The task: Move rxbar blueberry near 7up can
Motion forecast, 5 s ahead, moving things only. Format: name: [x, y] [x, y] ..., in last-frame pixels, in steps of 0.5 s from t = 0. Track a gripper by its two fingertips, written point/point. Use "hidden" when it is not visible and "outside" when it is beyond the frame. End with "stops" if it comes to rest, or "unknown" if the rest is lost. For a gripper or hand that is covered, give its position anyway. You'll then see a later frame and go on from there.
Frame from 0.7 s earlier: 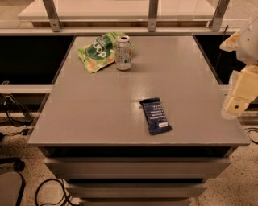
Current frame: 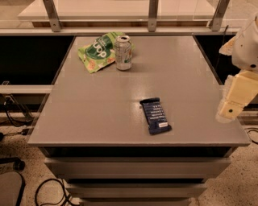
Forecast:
dark blue RXBAR snack bar: [156, 116] [156, 116] [156, 116] [156, 116] [156, 116] [156, 116] [156, 116] [156, 116] [155, 118] [156, 116] [158, 105]
robot gripper: [222, 121]/[221, 52] [199, 121]/[208, 60] [176, 122]/[196, 67] [156, 123]/[187, 75] [143, 125]/[183, 83] [132, 127]/[178, 91] [130, 128]/[173, 96] [134, 125]/[167, 101] [143, 118]/[158, 107] [144, 116]/[158, 105] [147, 107]/[157, 96]

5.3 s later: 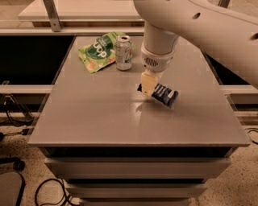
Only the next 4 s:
dark blue RXBAR snack bar: [158, 93] [157, 89] [155, 85] [147, 77] [140, 71] [142, 70] [144, 69] stops
robot gripper: [148, 96]/[156, 84] [147, 93]/[154, 81] [145, 89]/[151, 77] [138, 82]/[142, 69] [133, 76]/[135, 64] [134, 74]/[138, 63] [136, 73]/[140, 62] stops

